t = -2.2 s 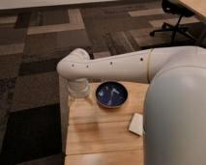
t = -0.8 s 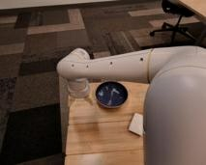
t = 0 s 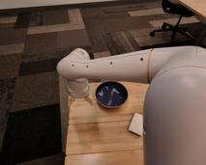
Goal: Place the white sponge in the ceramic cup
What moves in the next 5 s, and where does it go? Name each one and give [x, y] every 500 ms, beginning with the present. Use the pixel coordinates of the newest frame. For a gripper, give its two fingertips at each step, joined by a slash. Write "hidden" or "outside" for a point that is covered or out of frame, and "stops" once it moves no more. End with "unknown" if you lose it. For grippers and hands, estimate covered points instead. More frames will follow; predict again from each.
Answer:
robot's right gripper: [71, 109]/[91, 107] [71, 109]/[91, 107] [71, 109]/[91, 107] [77, 108]/[97, 108] [92, 104]/[112, 107] [113, 106]/[133, 110] [112, 106]/[133, 110] [116, 106]/[136, 111] [124, 110]/[143, 116] [128, 113]/[147, 119] [127, 116]/[146, 121]

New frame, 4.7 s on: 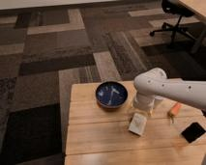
white sponge: [137, 124] [137, 124] [137, 124] [137, 124] [135, 119] [138, 111] [141, 102] [147, 94] [153, 91] [157, 90] [160, 89]
robot's right gripper: [127, 114]/[146, 120] [128, 117]/[147, 122] [128, 119]/[146, 125] [132, 121]/[141, 124] [134, 114]/[135, 115] [138, 100]/[139, 100] [139, 96]/[141, 97] [145, 92]/[147, 92] [156, 87]/[157, 87] [156, 88]/[158, 88] [155, 89]/[157, 89]

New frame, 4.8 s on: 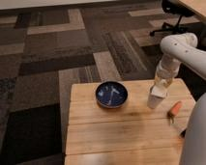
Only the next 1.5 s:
robot's right gripper: [155, 88]/[157, 89] [153, 90]/[159, 91] [145, 87]/[167, 91] [145, 87]/[168, 92]

